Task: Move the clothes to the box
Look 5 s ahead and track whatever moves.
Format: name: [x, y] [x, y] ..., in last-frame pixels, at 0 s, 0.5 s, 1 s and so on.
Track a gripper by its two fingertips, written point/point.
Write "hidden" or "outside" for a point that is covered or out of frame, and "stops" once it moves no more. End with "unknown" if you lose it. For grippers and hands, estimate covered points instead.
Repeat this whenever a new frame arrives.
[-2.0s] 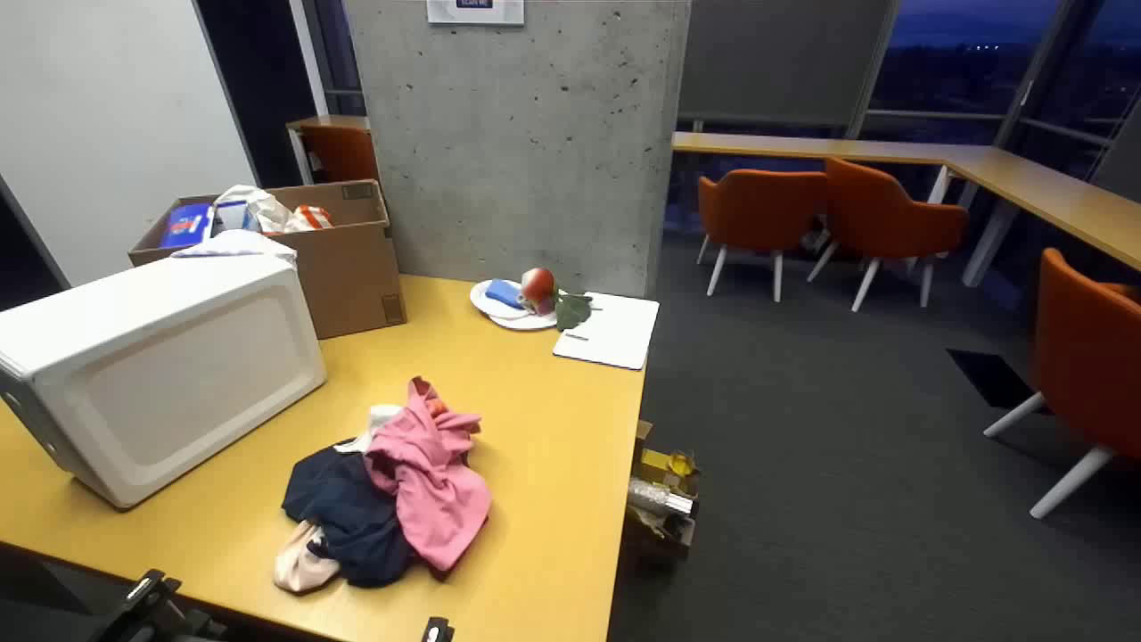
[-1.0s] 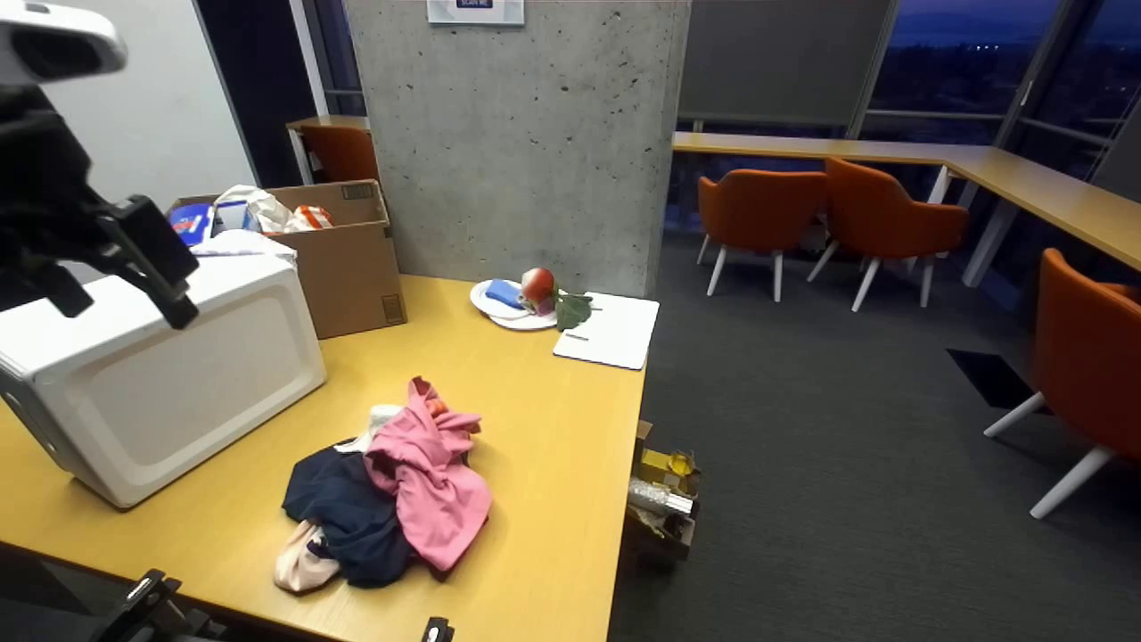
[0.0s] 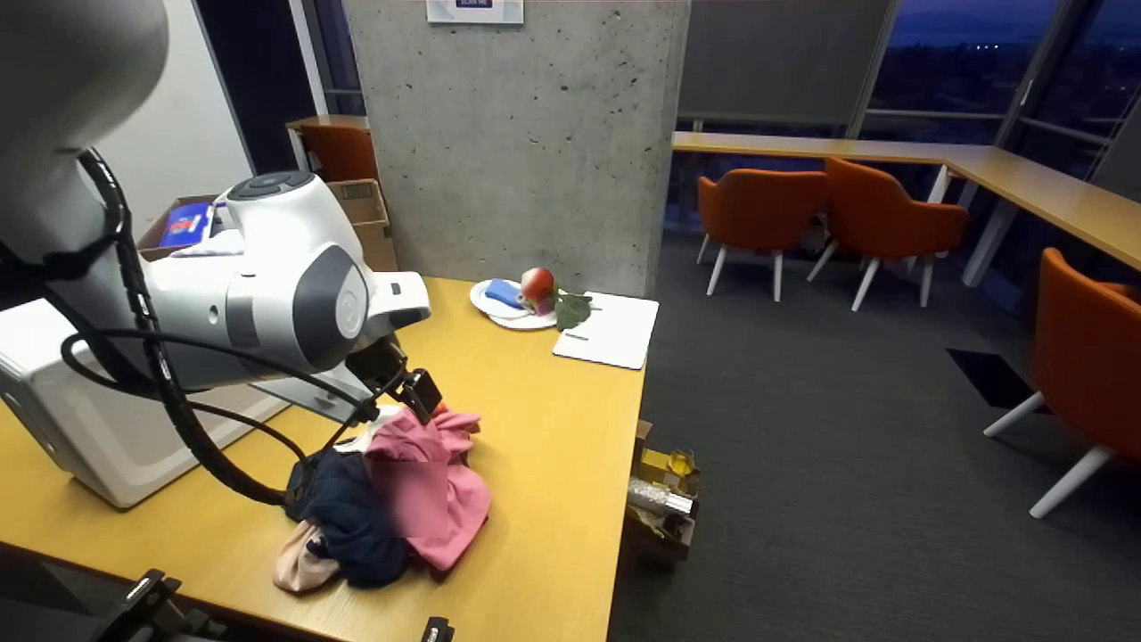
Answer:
pink shirt: [430, 474] [430, 474] [431, 475] [434, 473] [432, 445] [386, 378] [315, 331] [264, 304] [232, 286] [221, 286] [221, 291]
light grey garment: [382, 439] [382, 439] [382, 439] [382, 439] [385, 441] [400, 447] [410, 447] stops
gripper: [427, 418]/[376, 401] [396, 433]/[350, 415] [426, 449]/[383, 432] [417, 447]/[400, 440] [415, 387]/[411, 386] [347, 287]/[344, 286] [263, 220]/[259, 220] [206, 205]/[201, 205] [169, 206]/[165, 206] [139, 226]/[132, 226] [147, 217]/[104, 218]

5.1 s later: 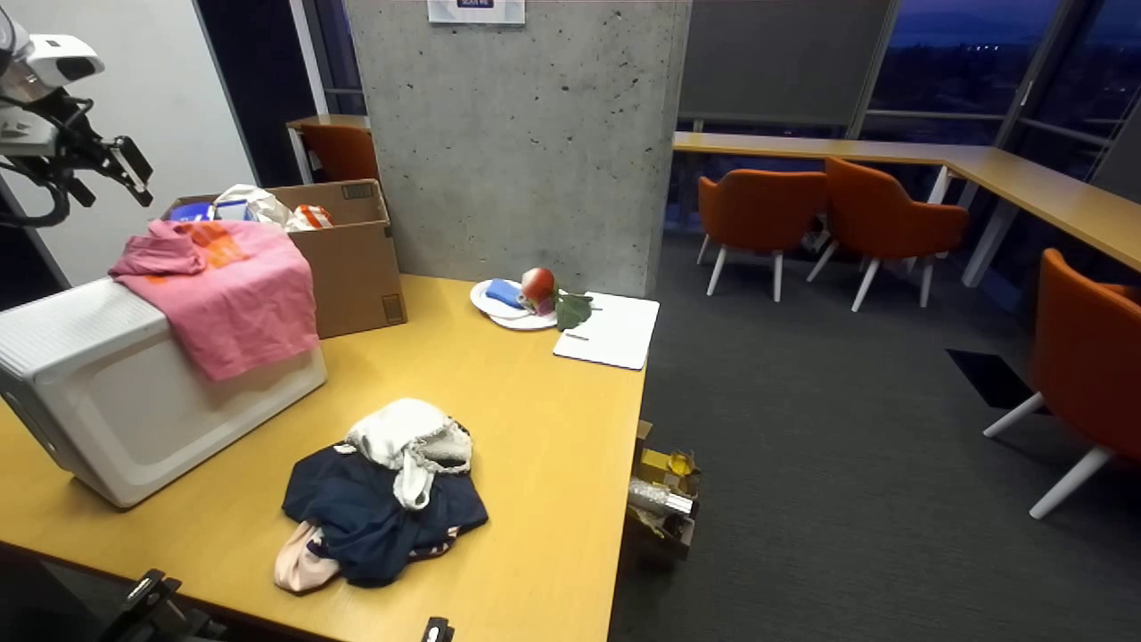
light grey garment: [410, 444] [410, 444] [410, 444] [410, 444] [410, 444] [410, 444] [410, 444] [410, 444] [411, 445] [412, 446] [407, 419]
gripper: [147, 202]/[95, 202] [209, 187]/[152, 190] [279, 251]/[228, 254] [334, 322]/[291, 320] [385, 426]/[347, 412] [416, 542]/[374, 515] [451, 519]/[407, 492] [456, 440]/[413, 419] [439, 442]/[398, 422] [425, 444]/[400, 432] [416, 398]/[411, 396]

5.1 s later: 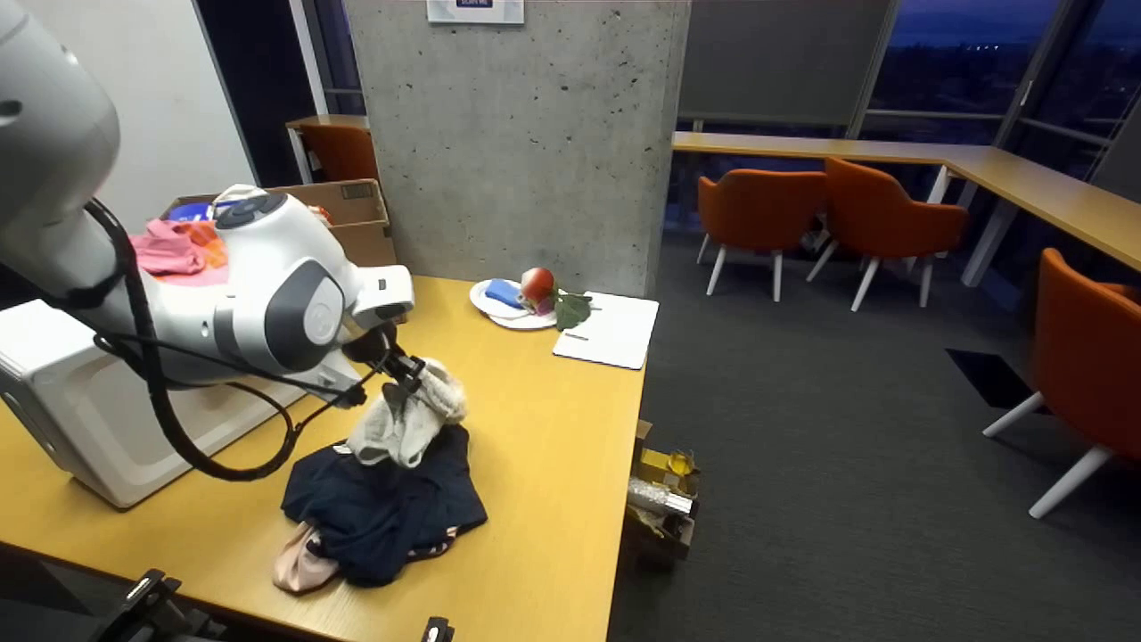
light grey garment: [407, 416] [356, 330] [295, 275] [256, 254] [235, 251] [234, 256] stops
gripper: [415, 384]/[410, 382] [351, 273]/[345, 272] [271, 224]/[265, 224] [221, 176]/[215, 176] [183, 205]/[177, 205] [181, 227]/[175, 228] [181, 207]/[149, 210] [186, 166]/[134, 169] [189, 110]/[135, 108] [210, 158]/[158, 152] [233, 270]/[188, 260]

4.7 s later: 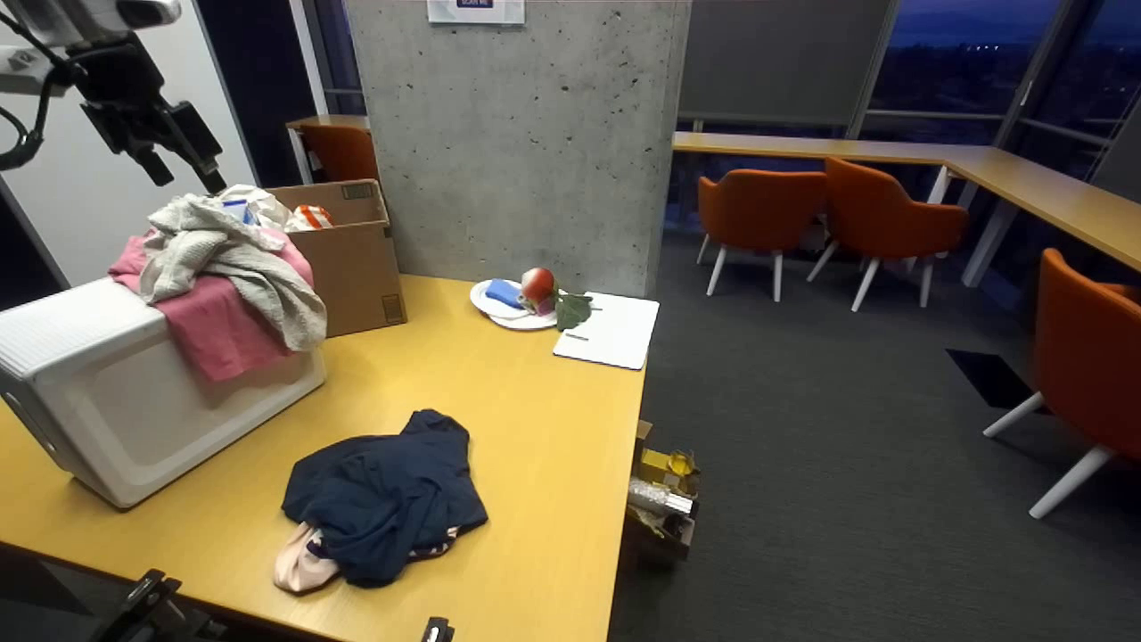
navy blue garment: [382, 499] [382, 499] [382, 499] [382, 499] [382, 499] [383, 499] [387, 497] [392, 469] [400, 385] [370, 279] [284, 230]
peach shirt with colourful lettering: [351, 537] [351, 537] [351, 537] [351, 537] [351, 537] [351, 537] [353, 536] [373, 519] [394, 489] [407, 470] [412, 473]
gripper: [219, 189]/[171, 183] [250, 316]/[208, 304] [339, 474]/[298, 448] [433, 537]/[391, 505] [434, 499]/[393, 472] [426, 495]/[396, 476] [413, 489]/[406, 485] [416, 447]/[414, 446] [403, 329]/[402, 329] [347, 206]/[345, 206] [239, 139]/[238, 139]

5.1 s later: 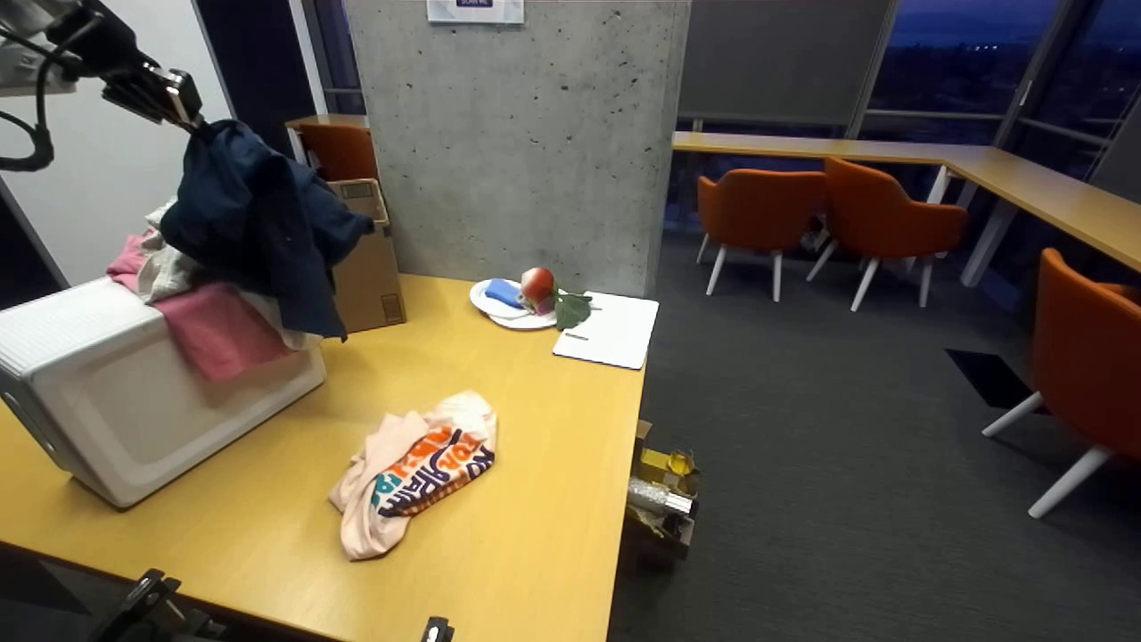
navy blue garment: [266, 221] [231, 246] [202, 237] [193, 251] [193, 256] stops
gripper: [213, 137]/[211, 138] [171, 176]/[169, 176] [127, 176]/[125, 176] [121, 213]/[119, 213] [127, 177]/[100, 174] [160, 112]/[103, 104] [198, 101]/[144, 96] [245, 183]/[199, 178] [285, 323]/[244, 309] [357, 469]/[316, 441] [374, 482]/[331, 458]

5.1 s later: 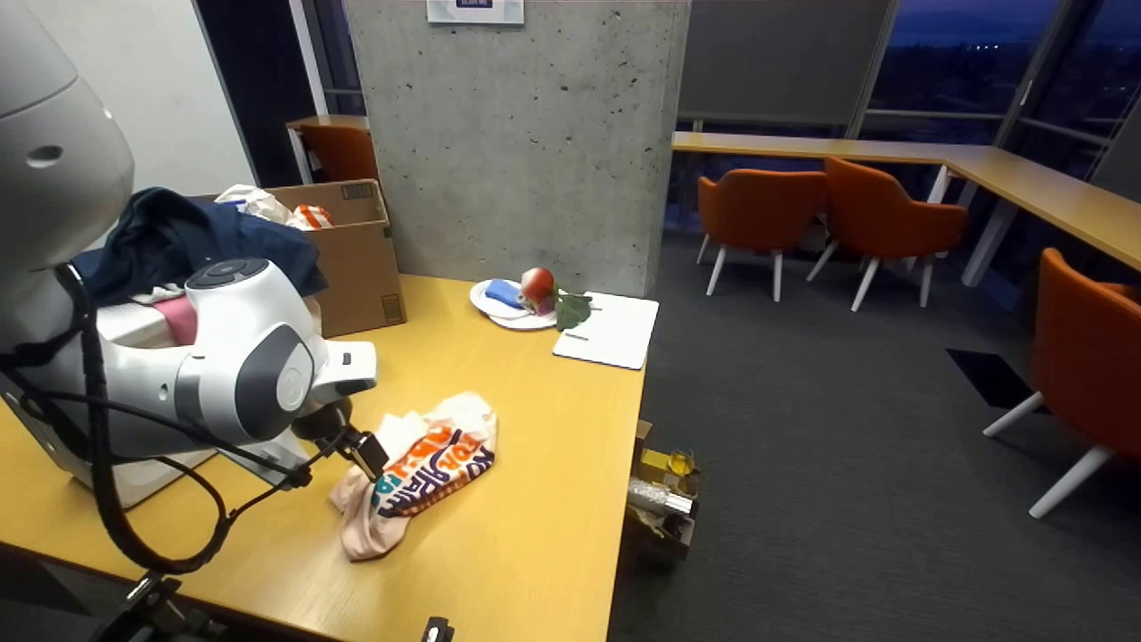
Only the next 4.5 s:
peach shirt with colourful lettering: [412, 473] [412, 473] [415, 474] [416, 475] [417, 476] [417, 474] [419, 465] [420, 456] [422, 430] [419, 358]
gripper: [377, 475]/[333, 453] [372, 461]/[328, 444] [383, 472]/[340, 456] [376, 481]/[330, 466] [373, 516]/[328, 501] [400, 538]/[358, 522] [395, 539]/[372, 529] [386, 512]/[383, 511] [406, 413]/[403, 412] [411, 290]/[408, 290]

